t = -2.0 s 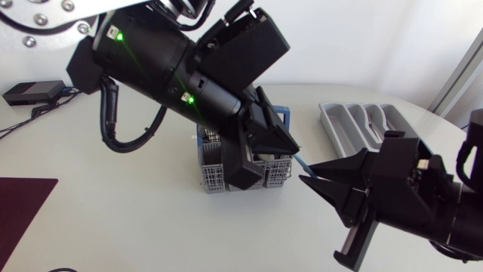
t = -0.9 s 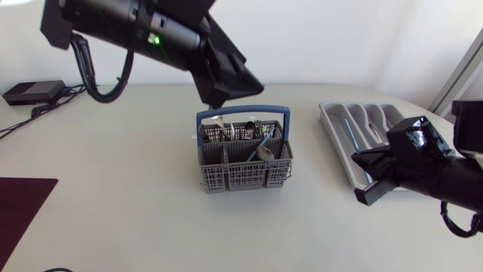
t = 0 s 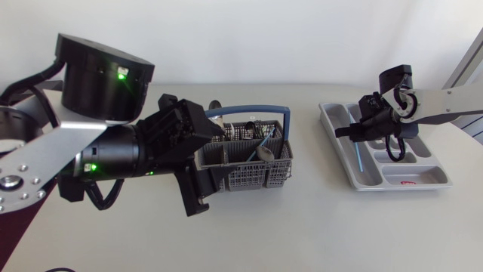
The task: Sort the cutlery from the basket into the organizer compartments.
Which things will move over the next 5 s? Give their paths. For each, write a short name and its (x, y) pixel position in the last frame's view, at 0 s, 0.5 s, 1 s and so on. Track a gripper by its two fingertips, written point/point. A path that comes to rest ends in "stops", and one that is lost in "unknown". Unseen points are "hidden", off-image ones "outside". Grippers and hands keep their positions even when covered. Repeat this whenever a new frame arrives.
blue straw: (356, 143) (350, 150) (346, 155) stops
large metal spoon: (257, 159) (257, 159) (257, 159) (257, 159) (257, 158) (257, 155) (257, 150) (285, 137) (306, 144) (309, 171) (312, 178)
robot's left gripper: (224, 139)/(236, 176) (221, 148)/(233, 184) (221, 150)/(233, 186) (224, 156)/(236, 190) (224, 157)/(236, 190) (227, 160)/(239, 192) (228, 160)/(240, 192) (231, 160)/(243, 194) (257, 150)/(269, 189) (273, 182)/(279, 223) (280, 197)/(283, 224)
robot's right gripper: (351, 139)/(352, 139) (347, 148)/(349, 148) (340, 127)/(356, 124) (287, 145)/(303, 132) (267, 161)/(281, 146) (261, 162)/(269, 153) (260, 150)/(261, 150) (284, 119)/(285, 119) (311, 138)/(312, 138) (315, 173)/(315, 172) (321, 177)/(321, 176)

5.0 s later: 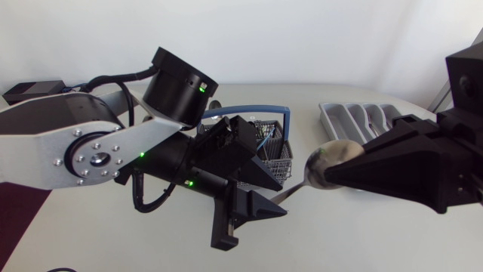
large metal spoon: (312, 178) (312, 178) (320, 166) (325, 147) (322, 123) (319, 101) (315, 97) (312, 97) (328, 94) (346, 105) (364, 116)
robot's left gripper: (280, 197)/(283, 224) (284, 211)/(285, 215) (285, 204)/(285, 204) (288, 194)/(288, 194) (285, 178)/(285, 178) (289, 165)/(289, 165) (288, 159)/(288, 159) (287, 156)/(287, 156) (269, 114)/(278, 131) (205, 78)/(230, 99) (184, 91)/(211, 123)
robot's right gripper: (321, 177)/(321, 176) (321, 176)/(321, 175) (334, 173)/(335, 151) (347, 189)/(353, 151) (326, 184)/(337, 151) (292, 155)/(303, 133) (278, 135)/(286, 121) (275, 129)/(276, 127) (287, 124)/(287, 124) (367, 105)/(367, 105) (391, 111)/(391, 111)

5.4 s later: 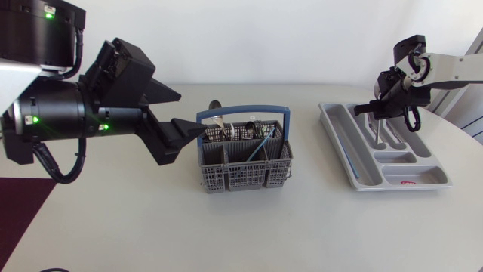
robot's left gripper: (182, 103)/(207, 137) (181, 110)/(206, 144) (183, 112)/(208, 147) (187, 112)/(212, 150) (211, 119)/(235, 157) (234, 132)/(254, 166) (249, 129)/(269, 153) (248, 132)/(266, 152) (235, 139)/(253, 159) (229, 142)/(247, 161) (223, 142)/(241, 160)
robot's right gripper: (377, 120)/(377, 120) (368, 126)/(368, 126) (362, 130)/(367, 129) (356, 110)/(377, 107) (348, 105)/(373, 101) (319, 129)/(342, 123) (319, 138)/(342, 131) (316, 143)/(337, 137) (298, 146)/(318, 143) (267, 154)/(291, 147) (253, 152)/(276, 134)

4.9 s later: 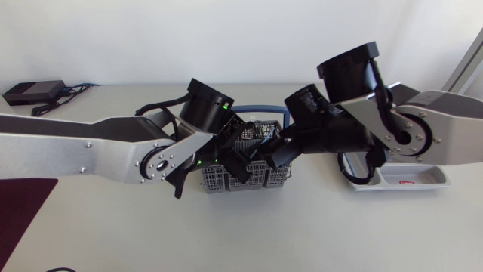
metal fork: (254, 134) (254, 134) (254, 134) (254, 134) (253, 134) (253, 134) (252, 134) (255, 136) (262, 140) (276, 142) (274, 150)
robot's left gripper: (224, 141)/(243, 159) (217, 143)/(235, 163) (214, 146)/(232, 166) (213, 147)/(230, 167) (213, 151)/(229, 172) (212, 153)/(228, 173) (212, 150)/(229, 171) (212, 146)/(230, 168) (214, 139)/(235, 169) (247, 142)/(264, 177) (249, 146)/(264, 178)
robot's right gripper: (256, 151)/(281, 136) (259, 150)/(277, 127) (258, 152)/(273, 130) (255, 147)/(268, 129) (252, 138)/(259, 127) (251, 134)/(252, 132) (250, 127)/(250, 127) (246, 128)/(246, 128) (254, 132)/(254, 132) (278, 116)/(278, 116) (277, 129)/(277, 129)

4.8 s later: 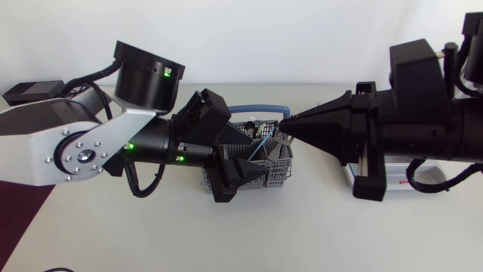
metal fork: (277, 146) (270, 156) (271, 154) (273, 152) (275, 152) (271, 152) (265, 156) (270, 165) (260, 176) stops
robot's left gripper: (251, 147)/(267, 180) (252, 150)/(266, 184) (259, 166)/(268, 201) (262, 176)/(266, 197) (265, 184)/(265, 186) (262, 184)/(262, 184) (249, 190)/(249, 190) (249, 191)/(249, 191) (238, 197)/(238, 197) stops
robot's right gripper: (278, 126)/(278, 126) (272, 136)/(272, 136) (278, 125)/(278, 125) (281, 119)/(281, 119) (284, 116)/(284, 116) (290, 116)/(290, 114) (282, 111)/(299, 94) (294, 108)/(316, 90) (309, 113)/(328, 96) (364, 76)/(386, 67) (361, 109)/(391, 102)

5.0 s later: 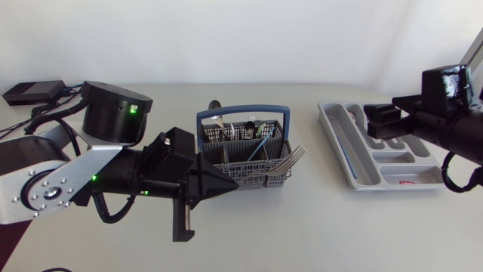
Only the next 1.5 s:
metal fork: (258, 175) (258, 161) (259, 141) (265, 127)
robot's left gripper: (237, 194)/(237, 194) (239, 179)/(239, 179) (242, 159)/(242, 159) (249, 138)/(249, 138)
robot's right gripper: (361, 109)/(391, 102) (355, 126)/(387, 116) (336, 129)/(367, 116) (311, 142)/(339, 125)

